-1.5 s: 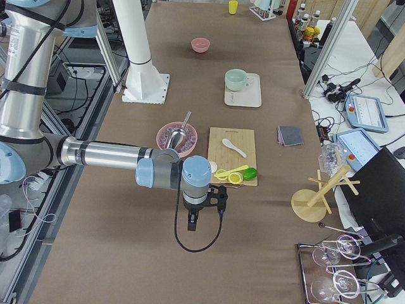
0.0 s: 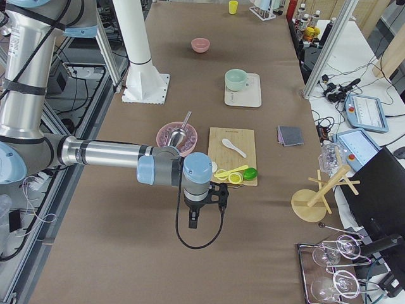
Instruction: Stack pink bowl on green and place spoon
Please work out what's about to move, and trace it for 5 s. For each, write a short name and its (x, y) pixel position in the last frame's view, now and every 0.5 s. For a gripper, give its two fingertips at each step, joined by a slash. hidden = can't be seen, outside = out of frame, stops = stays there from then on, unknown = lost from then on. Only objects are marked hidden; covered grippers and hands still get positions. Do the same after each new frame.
robot's left gripper: outside outside outside outside (232, 7)/(227, 10) (221, 27)/(217, 30) (210, 34)/(206, 38) (207, 39)/(204, 41) (206, 40)/(204, 41) stops
robot's right gripper: (196, 201)/(194, 223) (200, 194)/(198, 217) (211, 181)/(212, 203) (214, 179)/(218, 200) (215, 174)/(217, 195) (216, 170)/(215, 190) (215, 174)/(215, 193) stops

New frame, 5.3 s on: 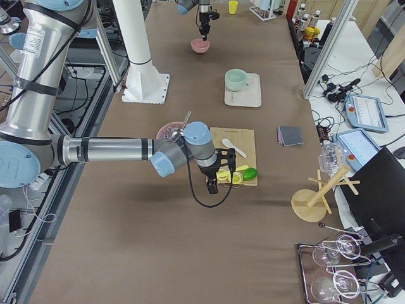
small pink bowl: (201, 46) (212, 46) (223, 52) (234, 59) (241, 65) (240, 68) (238, 70) (238, 72) (237, 74) stops
robot's left gripper: (205, 42)/(205, 42) (215, 41)/(215, 41) (229, 44)/(229, 44) (240, 50)/(240, 50) (243, 63)/(243, 63) (242, 66)/(242, 66) (240, 64)/(240, 65) (238, 67)/(238, 67) stops
robot's right gripper: (217, 173)/(216, 192) (223, 170)/(223, 188) (230, 165)/(229, 183) stops

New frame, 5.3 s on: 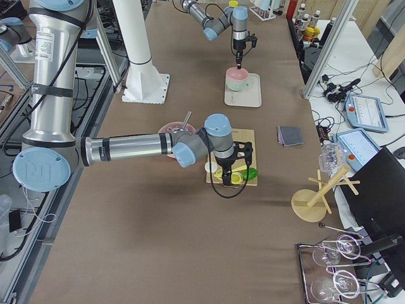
robot's left gripper: (239, 70)/(239, 70) (241, 66)/(240, 69) (246, 41)/(242, 46) (245, 9)/(239, 14) outside outside stops
robot's right gripper: (230, 165)/(229, 183) (231, 165)/(230, 183) (232, 161)/(231, 179) (237, 147)/(235, 164) (238, 137)/(236, 153) (237, 134)/(235, 149) (241, 139)/(235, 152) (239, 145)/(232, 154) (237, 149)/(233, 156) stops

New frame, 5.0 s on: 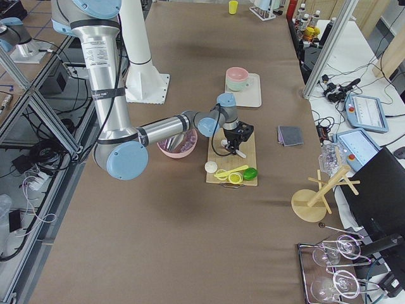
white spoon: (233, 148) (235, 145) (240, 129) (246, 105) (247, 91) (243, 82) (240, 74) (238, 77) stops
robot's right gripper: (237, 150)/(234, 154) (237, 149)/(237, 150) (246, 135)/(245, 136) (253, 109)/(252, 110) (251, 89)/(250, 90) (250, 76)/(249, 77) (242, 75)/(241, 75) (240, 76)/(240, 77) (245, 77)/(240, 81) (254, 74)/(246, 82) (263, 95)/(259, 104)

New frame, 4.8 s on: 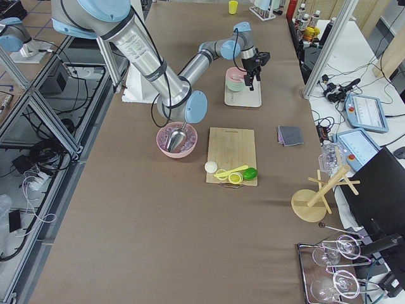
robot's right gripper: (258, 82)/(252, 91) (267, 110)/(266, 121) (264, 155)/(268, 171) (233, 197)/(234, 219) (220, 202)/(219, 225) (218, 201)/(217, 223) (216, 199)/(215, 222) stops

